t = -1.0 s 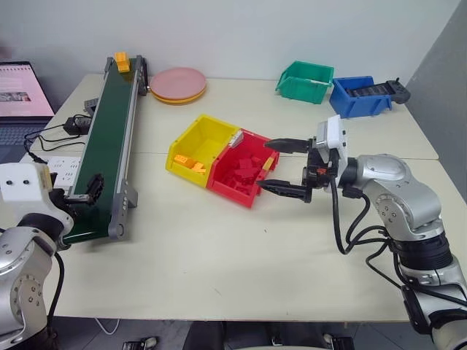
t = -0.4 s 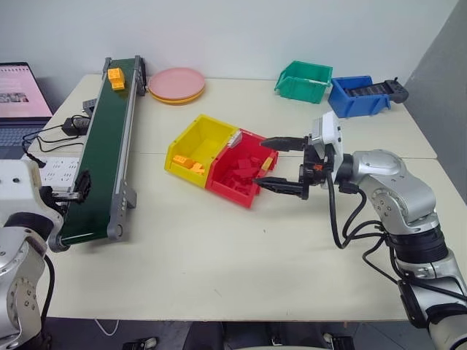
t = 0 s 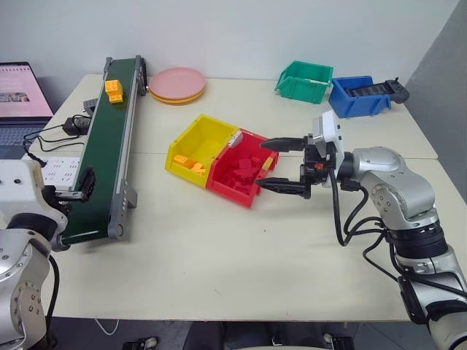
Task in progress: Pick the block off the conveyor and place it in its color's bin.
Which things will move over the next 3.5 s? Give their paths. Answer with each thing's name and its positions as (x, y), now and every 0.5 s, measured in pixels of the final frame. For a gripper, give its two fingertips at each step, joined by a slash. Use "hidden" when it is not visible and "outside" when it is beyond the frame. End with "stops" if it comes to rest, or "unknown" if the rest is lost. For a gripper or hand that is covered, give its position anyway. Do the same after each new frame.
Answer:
orange-yellow toy block: (114, 91) (109, 109) (103, 131) (97, 155) (91, 169) (97, 141) (156, 141) (215, 141)
left gripper: (35, 168)/(91, 170) (45, 155)/(101, 157) (57, 158)/(107, 160) (68, 165)/(111, 167) (77, 165)/(104, 166) (80, 137)/(112, 138) (131, 125)/(164, 134) (182, 114)/(215, 131)
right gripper: (260, 144)/(255, 182) (257, 145)/(252, 184) (254, 151)/(250, 190) (255, 155)/(251, 194) (252, 154)/(249, 195) (255, 149)/(251, 190) (270, 139)/(260, 178) (285, 129)/(270, 166)

